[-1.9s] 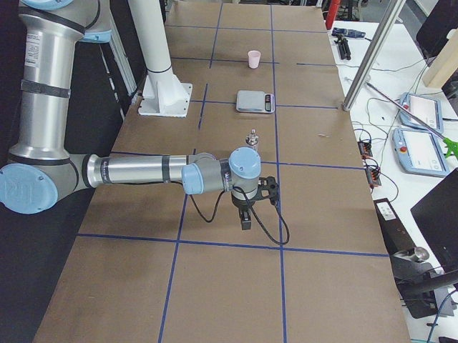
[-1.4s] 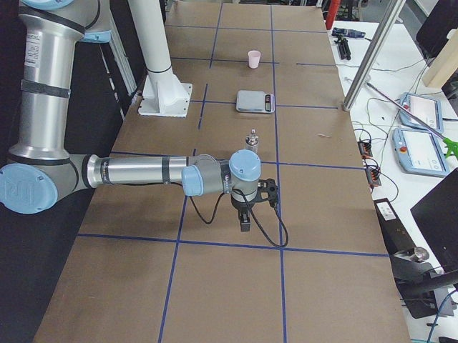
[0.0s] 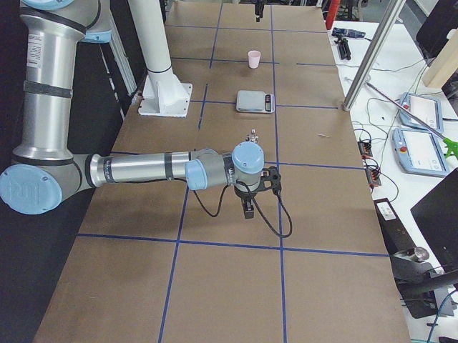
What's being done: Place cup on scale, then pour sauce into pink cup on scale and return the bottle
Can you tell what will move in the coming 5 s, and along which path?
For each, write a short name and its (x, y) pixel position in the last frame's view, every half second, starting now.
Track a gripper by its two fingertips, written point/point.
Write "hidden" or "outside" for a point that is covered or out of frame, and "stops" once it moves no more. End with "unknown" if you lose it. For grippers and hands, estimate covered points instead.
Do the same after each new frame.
pink cup: (254, 59) (254, 59) (254, 59) (254, 59) (254, 59) (254, 59) (254, 59) (253, 62) (254, 68) (254, 74) (255, 79)
robot's left gripper: (262, 19)/(258, 23) (256, 42)/(254, 47) (257, 45)/(255, 52) (258, 49)/(257, 55) (258, 51)/(257, 56) (257, 53)/(256, 56) (256, 54)/(256, 55) (254, 51)/(254, 51) (256, 52)/(256, 53) (255, 66)/(255, 66) (257, 77)/(257, 78)

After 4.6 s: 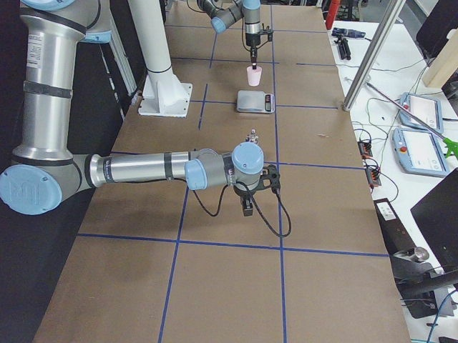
pink cup: (254, 76) (255, 81) (257, 85) (258, 90) (257, 90) stops
robot's left gripper: (255, 70)/(255, 70) (258, 79)/(258, 79) (261, 83)/(261, 83) (259, 84)/(259, 85) (256, 85)/(256, 85) (255, 85)/(255, 86) (255, 80)/(254, 86) (249, 65)/(247, 71) (252, 49)/(249, 55) stops
robot's right gripper: (242, 187)/(246, 210) (242, 186)/(246, 209) (242, 187)/(246, 210) (241, 187)/(245, 210) (241, 188)/(245, 211) (241, 188)/(245, 211) (242, 187)/(246, 210) (245, 182)/(250, 205) (252, 166)/(259, 186) (240, 147)/(246, 166) (233, 140)/(238, 158)

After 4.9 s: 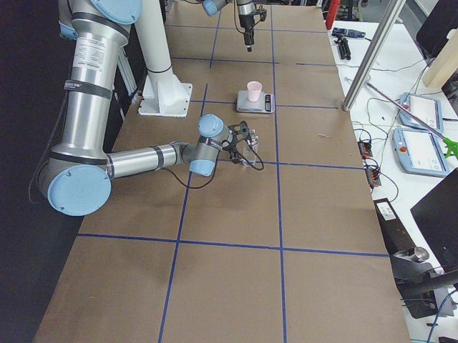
robot's right gripper: (235, 141)/(240, 159) (232, 142)/(235, 159) (237, 148)/(239, 164) (237, 150)/(240, 165) (238, 151)/(241, 166) (240, 147)/(243, 161) (241, 145)/(244, 159) (243, 145)/(246, 159) (246, 146)/(248, 161) (248, 147)/(250, 161) (251, 148)/(253, 163)

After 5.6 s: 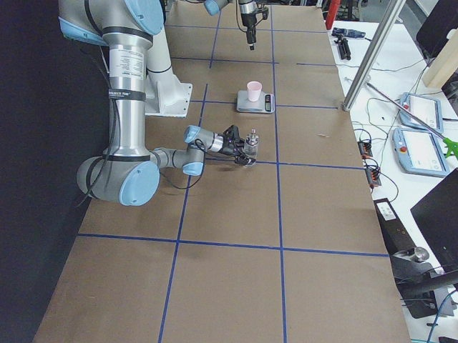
clear glass sauce bottle: (250, 149) (256, 137) (261, 124) (262, 107) (259, 95) (255, 93) (254, 96) (253, 99) (253, 102) stops
robot's left gripper: (255, 45)/(253, 51) (255, 44)/(253, 51) (259, 40)/(256, 47) (262, 36)/(259, 43) stops
robot's right gripper: (254, 150)/(255, 161) (257, 145)/(259, 155) (264, 133)/(265, 141) (266, 113)/(267, 118) (260, 102)/(262, 104) (256, 104)/(259, 103) (255, 107)/(258, 105) (255, 109)/(258, 106) stops

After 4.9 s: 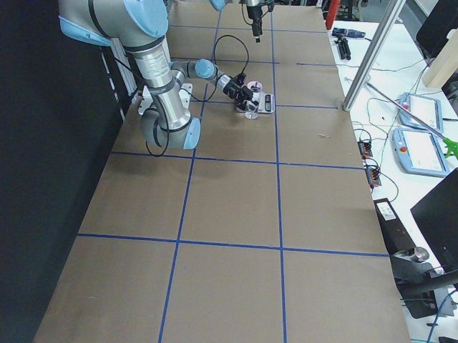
clear glass sauce bottle: (253, 104) (253, 104) (253, 101) (253, 99) (253, 97) (253, 97) (253, 96) (253, 94) (254, 90) (257, 91) (261, 95)
robot's right gripper: (255, 113)/(258, 106) (255, 112)/(259, 105) (255, 112)/(259, 103) (255, 109)/(259, 99) (256, 108)/(259, 98) (256, 108)/(260, 97) (256, 107)/(260, 97) (256, 102)/(259, 92) (256, 102)/(259, 94) (256, 99)/(258, 95) (260, 97)/(261, 100)

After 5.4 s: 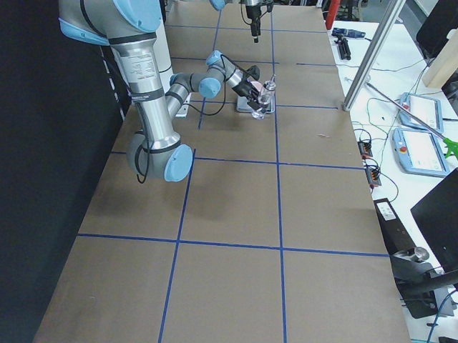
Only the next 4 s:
clear glass sauce bottle: (265, 99) (264, 115) (264, 131) (261, 137) (255, 135) (253, 136) (253, 139) stops
robot's right gripper: (265, 105)/(265, 112) (265, 121)/(265, 130) (266, 139)/(264, 149) (265, 140)/(263, 150) (258, 136)/(257, 146) (257, 141)/(255, 150) (258, 142)/(256, 152) stops

